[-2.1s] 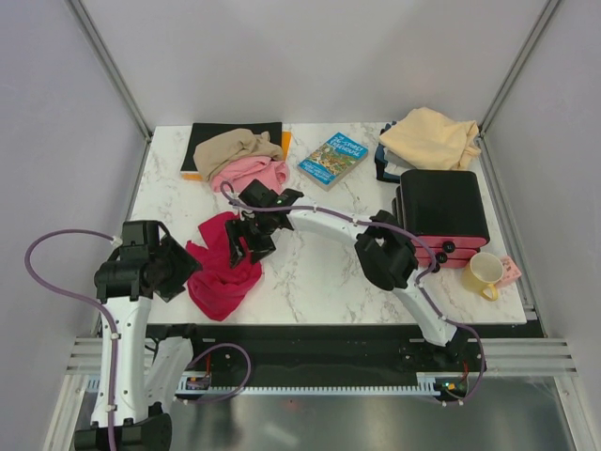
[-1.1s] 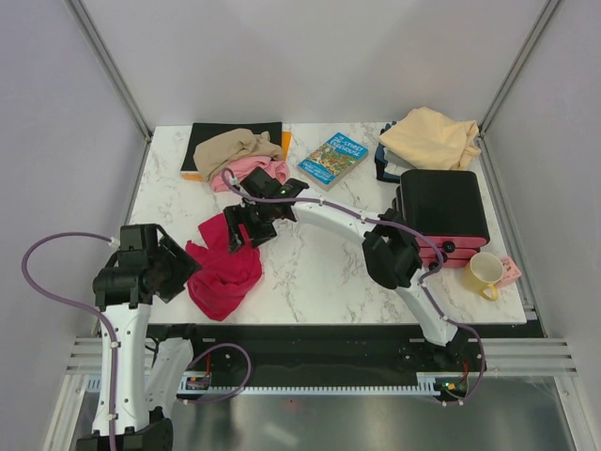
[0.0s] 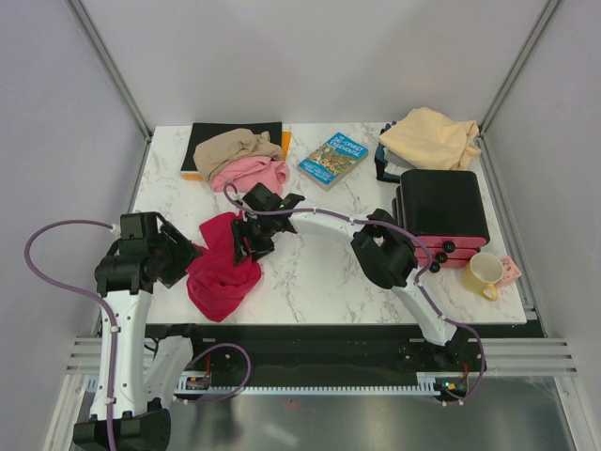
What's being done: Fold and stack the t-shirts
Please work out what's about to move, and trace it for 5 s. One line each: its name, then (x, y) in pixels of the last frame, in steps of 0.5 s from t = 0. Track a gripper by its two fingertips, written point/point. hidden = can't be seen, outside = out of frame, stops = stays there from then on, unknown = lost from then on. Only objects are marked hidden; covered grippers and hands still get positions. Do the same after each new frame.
red t-shirt: (224, 267) (235, 266) (246, 264) (261, 271) (264, 272) (264, 272) (264, 272) (264, 272) (264, 269) (270, 237) (291, 218)
robot's left gripper: (185, 269)/(200, 252) (185, 268)/(200, 251) (189, 273)/(204, 256) (191, 274)/(205, 257) (191, 275)/(206, 259) (192, 276)/(206, 259) (191, 277)/(206, 261) (191, 279)/(207, 263) (193, 284)/(208, 268) (194, 287)/(210, 270) (206, 275)/(222, 259)
robot's right gripper: (236, 265)/(249, 262) (249, 259)/(249, 259) (259, 252)/(259, 252) (295, 275)/(306, 269) (253, 227)/(265, 222) (243, 241)/(257, 235) (238, 245)/(252, 240) (244, 248)/(244, 248) (239, 237)/(239, 237) (253, 177)/(253, 177) (300, 138)/(300, 138)

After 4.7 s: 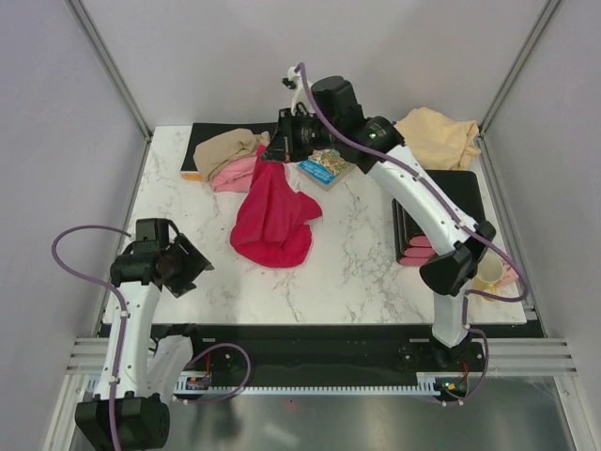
red t-shirt: (273, 215) (304, 220) (316, 227) (322, 236) (328, 243) (326, 242) (309, 229) (295, 199) (284, 204) (276, 217) (280, 250)
robot's left gripper: (195, 283)/(211, 266) (225, 261)/(244, 247) (257, 230)/(277, 219) (281, 223)/(301, 214) (280, 227)/(299, 219) (283, 228)/(283, 228) (234, 192)/(234, 192) (188, 171)/(188, 171) (157, 170)/(157, 170) (179, 157)/(179, 157) (196, 257)/(196, 257)
robot's right gripper: (264, 156)/(264, 156) (310, 158)/(310, 158) (360, 224)/(360, 224) (384, 232)/(384, 232) (389, 230)/(389, 230) (391, 229)/(391, 229) (401, 209)/(401, 209) (408, 159)/(408, 159) (412, 135)/(412, 135) (370, 139)/(370, 139) (367, 231)/(373, 231)

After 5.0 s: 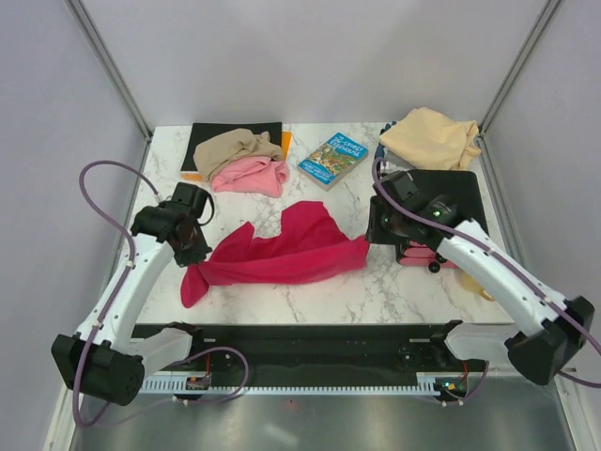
red t-shirt: (280, 251) (281, 264) (281, 265) (281, 265) (281, 265) (281, 265) (281, 265) (282, 264) (286, 260) (290, 257) (301, 253)
robot's left gripper: (198, 260)/(198, 260) (203, 268)/(203, 268) (202, 276)/(213, 271) (195, 265)/(209, 260) (192, 263)/(206, 258) (192, 265)/(206, 259) (193, 270)/(207, 265) (199, 270)/(213, 265) (203, 266)/(217, 261) (200, 265)/(216, 259) (200, 270)/(216, 265)
robot's right gripper: (367, 238)/(373, 238) (365, 233)/(375, 234) (331, 250)/(343, 249) (294, 258)/(308, 255) (291, 249)/(307, 245) (294, 251)/(309, 246) (298, 256)/(306, 253) (304, 253)/(304, 253) (311, 242)/(311, 242) (335, 194)/(335, 194) (380, 206)/(380, 206)

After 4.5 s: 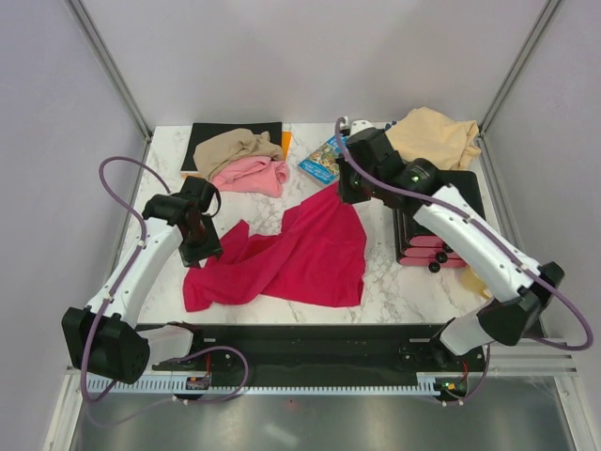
red t-shirt: (290, 256) (302, 253) (314, 249) (322, 246) (322, 246) (322, 247) (321, 248) (331, 235) (324, 209) (320, 218) (306, 242)
robot's left gripper: (200, 265)/(216, 259) (200, 271)/(216, 265) (226, 284)/(245, 282) (241, 306)/(259, 307) (256, 310)/(274, 314) (261, 312)/(275, 315) (264, 319)/(264, 319) (260, 244)/(260, 244) (192, 201)/(192, 201) (208, 244)/(208, 244) (255, 284)/(255, 284)
robot's right gripper: (339, 192)/(339, 192) (383, 205)/(383, 205) (385, 176)/(385, 176) (374, 179)/(374, 179) (376, 184)/(376, 184) (380, 185)/(380, 185) (380, 185)/(380, 185) (391, 173)/(391, 173) (423, 136)/(423, 136) (409, 152)/(409, 152) (396, 192)/(396, 192)

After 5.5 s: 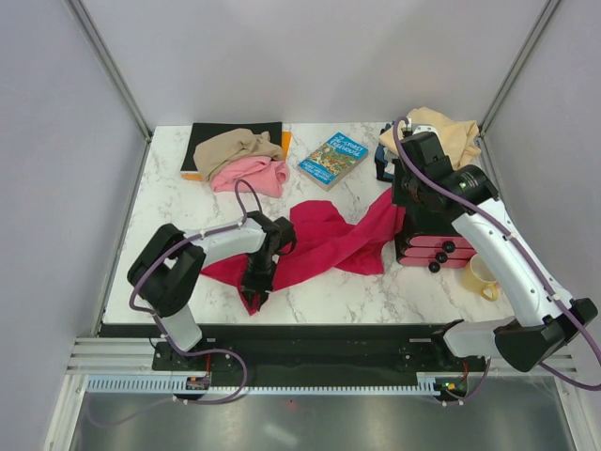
red t-shirt: (304, 245) (303, 246) (303, 246) (303, 246) (303, 246) (302, 243) (300, 205) (307, 188) (303, 207) (306, 192) (308, 139)
robot's left gripper: (252, 307)/(258, 308) (233, 270)/(248, 271) (232, 271)/(248, 272) (234, 277)/(245, 278) (238, 276)/(238, 276) (226, 242)/(226, 242) (177, 161)/(177, 161) (119, 154)/(119, 154) (106, 166)/(106, 166) (151, 131)/(151, 131) (133, 120)/(133, 120)
robot's right gripper: (396, 195)/(396, 195) (394, 196)/(394, 196) (395, 196)/(395, 196) (395, 194)/(395, 194) (395, 194)/(395, 194) (397, 190)/(397, 190) (421, 149)/(421, 149) (473, 134)/(473, 134) (492, 127)/(492, 127) (428, 79)/(428, 79) (460, 47)/(460, 47)

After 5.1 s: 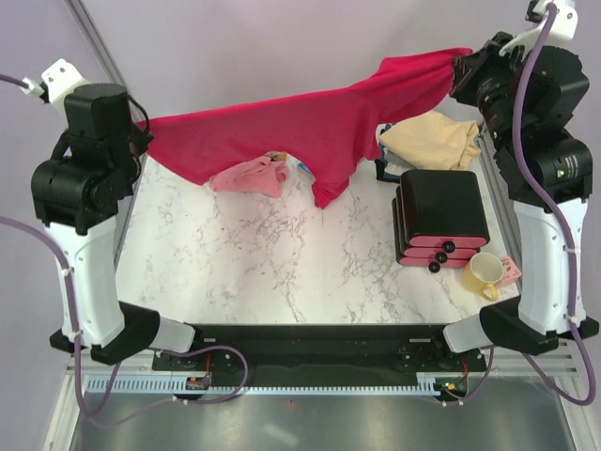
red t-shirt: (308, 129) (306, 164) (300, 187) (304, 147) (301, 130) (303, 164) (303, 195) (296, 176) (293, 139) (292, 131) (286, 137)
robot's left gripper: (128, 130)/(128, 130) (135, 168)/(135, 168) (137, 142)/(137, 142) (148, 119)/(148, 119) (144, 112)/(144, 112) (159, 145)/(159, 145) (159, 208)/(159, 208) (136, 151)/(136, 151) (138, 113)/(138, 113) (128, 106)/(128, 106) (143, 113)/(143, 113)
robot's right gripper: (460, 57)/(460, 57) (446, 111)/(446, 111) (453, 84)/(453, 84) (443, 62)/(443, 62) (446, 59)/(446, 59) (430, 110)/(430, 110) (424, 187)/(424, 187) (437, 120)/(437, 120) (438, 61)/(438, 61) (438, 46)/(438, 46) (420, 60)/(420, 60)

